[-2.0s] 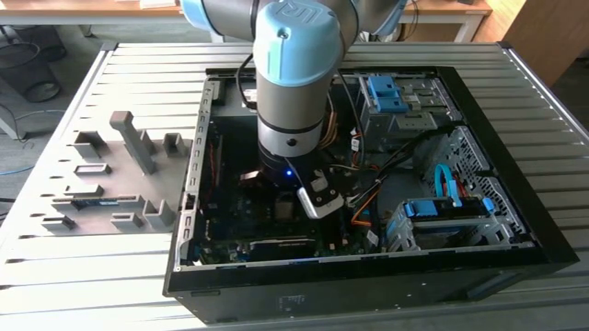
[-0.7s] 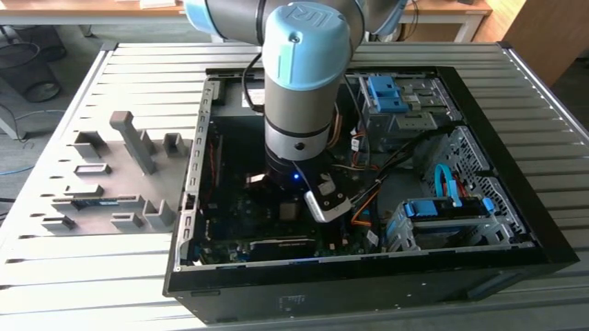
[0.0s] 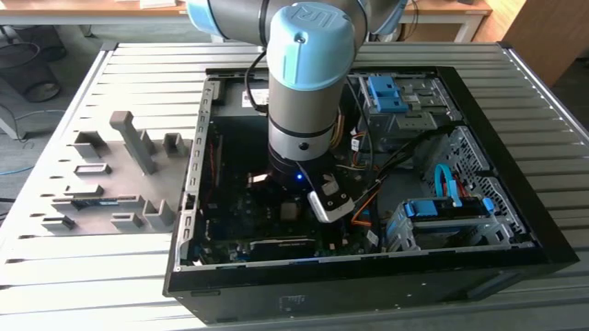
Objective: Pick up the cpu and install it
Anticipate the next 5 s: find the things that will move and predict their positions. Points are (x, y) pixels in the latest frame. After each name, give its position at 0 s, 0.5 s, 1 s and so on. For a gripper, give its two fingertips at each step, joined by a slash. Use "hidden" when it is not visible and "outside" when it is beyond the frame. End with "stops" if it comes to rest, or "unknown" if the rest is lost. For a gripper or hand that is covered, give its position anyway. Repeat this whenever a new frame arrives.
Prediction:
gripper: (301, 215)/(281, 215) (301, 214)/(281, 214) (302, 214)/(282, 214) (301, 213)/(282, 214) (300, 213)/(280, 214) (299, 212)/(279, 213) (299, 209)/(279, 210) (300, 204)/(279, 205) (298, 201)/(280, 201) (292, 199)/(286, 199) (291, 197)/(291, 197)

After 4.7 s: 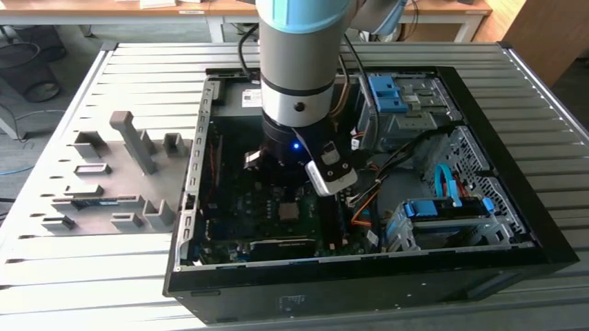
gripper: (290, 198)/(289, 198) (292, 196)/(292, 196) (292, 188)/(292, 188) (293, 179)/(292, 179) (293, 177)/(292, 177) (293, 177)/(292, 177) (293, 177)/(292, 177) (292, 175)/(292, 175) (292, 168)/(292, 168) stops

